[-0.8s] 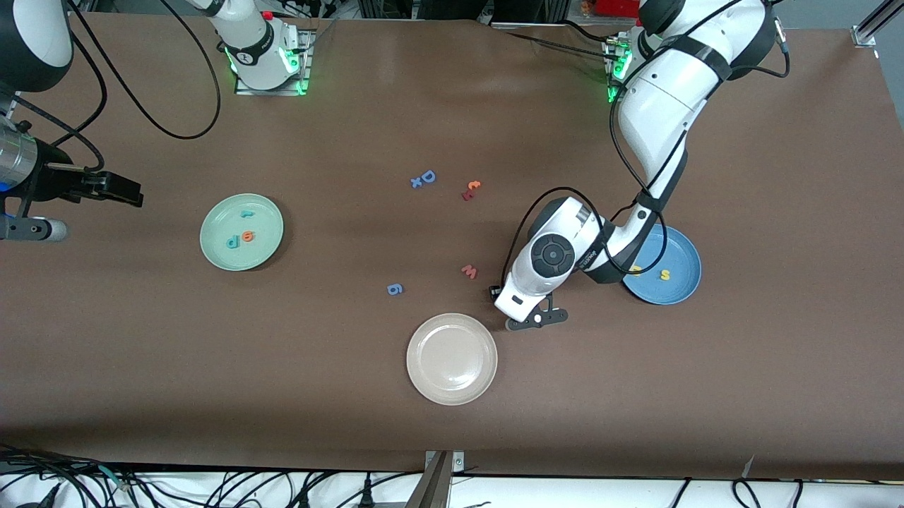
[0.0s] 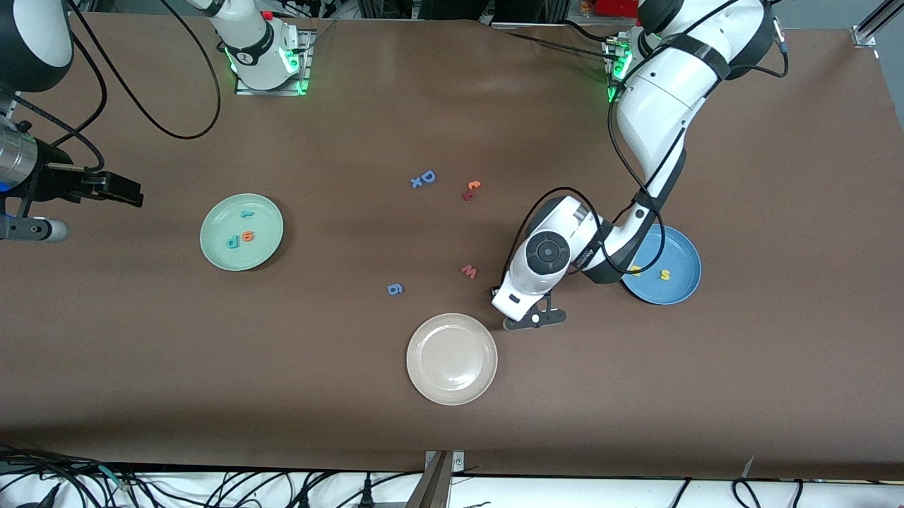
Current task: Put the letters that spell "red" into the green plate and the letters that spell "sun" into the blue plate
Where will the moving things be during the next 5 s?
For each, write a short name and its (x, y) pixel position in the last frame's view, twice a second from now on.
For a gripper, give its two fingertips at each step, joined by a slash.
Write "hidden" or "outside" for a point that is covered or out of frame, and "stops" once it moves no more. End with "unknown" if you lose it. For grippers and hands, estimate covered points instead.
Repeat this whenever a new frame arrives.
robot's left gripper: (509, 298)/(519, 296) (512, 299)/(522, 298) (554, 297)/(565, 298) (608, 282)/(620, 284) (647, 272)/(659, 274) (654, 271)/(677, 276) (657, 267)/(698, 275) (690, 230)/(738, 236) (712, 211)/(766, 216) (715, 201)/(769, 205) (715, 198)/(767, 200)

